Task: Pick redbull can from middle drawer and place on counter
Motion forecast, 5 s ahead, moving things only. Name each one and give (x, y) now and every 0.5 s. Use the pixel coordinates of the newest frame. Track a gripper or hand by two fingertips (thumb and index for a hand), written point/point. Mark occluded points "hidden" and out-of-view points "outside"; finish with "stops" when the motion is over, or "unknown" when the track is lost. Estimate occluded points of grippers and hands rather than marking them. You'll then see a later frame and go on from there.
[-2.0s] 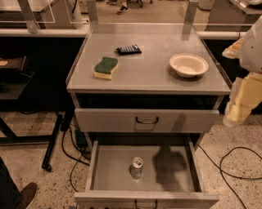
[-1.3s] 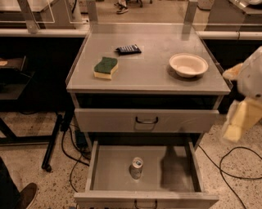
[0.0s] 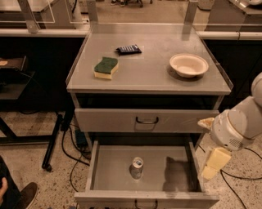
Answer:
robot gripper with yellow fingers: (202, 179)/(199, 123) (194, 186)/(191, 132) (190, 191)/(186, 139) (180, 201)/(176, 150) (173, 202)/(171, 153) (169, 205)/(169, 156) (160, 199)/(163, 153) (158, 198)/(161, 154) (151, 190)/(155, 149) (145, 183)/(150, 146) (143, 185)/(148, 149)
human hand: (4, 178)/(0, 181) outside outside (1, 176)/(0, 182) outside outside outside (12, 178)/(2, 184) outside outside outside

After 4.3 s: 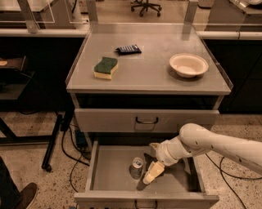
silver redbull can: (137, 168) (137, 168) (137, 168) (137, 168) (137, 168) (137, 168) (136, 168) (136, 168) (139, 163) (143, 155) (145, 151)
robot gripper with yellow fingers: (145, 182)/(150, 145) (143, 185)/(149, 148) (141, 187)/(147, 151) (138, 187)/(144, 152) (134, 185)/(140, 151) (132, 182)/(138, 154) (132, 176)/(137, 157) (131, 171)/(136, 158) (133, 166)/(138, 153) (137, 159)/(142, 145) (138, 155)/(144, 141)
human hand: outside outside outside (8, 183)/(0, 188) (2, 193)/(0, 198) outside outside outside outside outside outside

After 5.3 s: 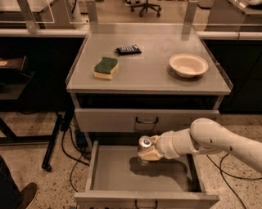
silver redbull can: (145, 151) (142, 140) (139, 128) (138, 114) (145, 100) (148, 94) (148, 79) (147, 65) (145, 60) (143, 55) (143, 54)
robot gripper with yellow fingers: (138, 154)/(144, 141) (135, 143)/(141, 129) (131, 132)/(138, 118) (131, 118)/(138, 103) (136, 104)/(144, 89) (139, 98)/(147, 82) (140, 83)/(147, 67) (139, 69)/(146, 53) (137, 63)/(144, 48) (135, 58)/(142, 43) (135, 57)/(142, 42)

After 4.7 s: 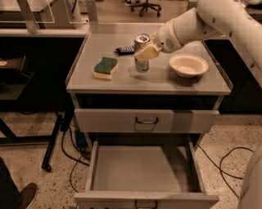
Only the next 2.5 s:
silver redbull can: (142, 53) (143, 55) (144, 56) (144, 58) stops
robot gripper with yellow fingers: (134, 56)/(142, 41) (135, 58)/(143, 43) (136, 59)/(143, 45) (137, 60)/(144, 46) (137, 60)/(144, 46) (135, 66)/(144, 45)

